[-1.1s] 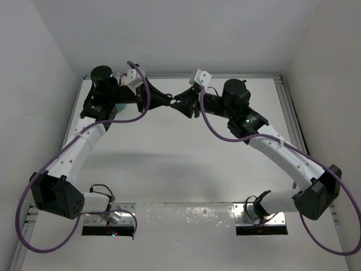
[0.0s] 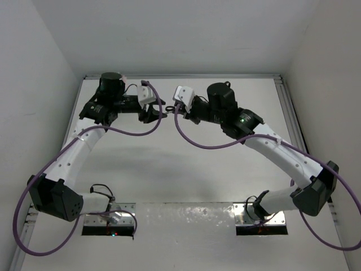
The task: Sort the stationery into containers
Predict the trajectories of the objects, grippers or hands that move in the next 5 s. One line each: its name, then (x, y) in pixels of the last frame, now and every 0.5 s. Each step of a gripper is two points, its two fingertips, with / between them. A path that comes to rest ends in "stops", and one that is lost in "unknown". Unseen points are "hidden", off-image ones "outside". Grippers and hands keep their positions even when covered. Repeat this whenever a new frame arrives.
black-handled scissors: (173, 110) (172, 111) (170, 112) (155, 106) (137, 100) (120, 94) stops
robot's left gripper: (166, 105)/(167, 114) (168, 109)/(169, 116) (172, 111)/(172, 111) (147, 94)/(147, 94) (105, 82)/(105, 82) (107, 89)/(108, 89) (109, 91)/(110, 92) (102, 86)/(109, 93) (43, 83)/(68, 79) (57, 154)/(80, 148) (66, 148)/(89, 145)
robot's right gripper: (177, 109)/(177, 109) (178, 112)/(178, 112) (178, 111)/(178, 111) (177, 115)/(187, 98) (176, 106)/(187, 91) (175, 94)/(186, 81) (178, 95)/(189, 82) (179, 95)/(191, 84) (225, 109)/(244, 111) (238, 131)/(258, 137) (243, 136)/(263, 143)

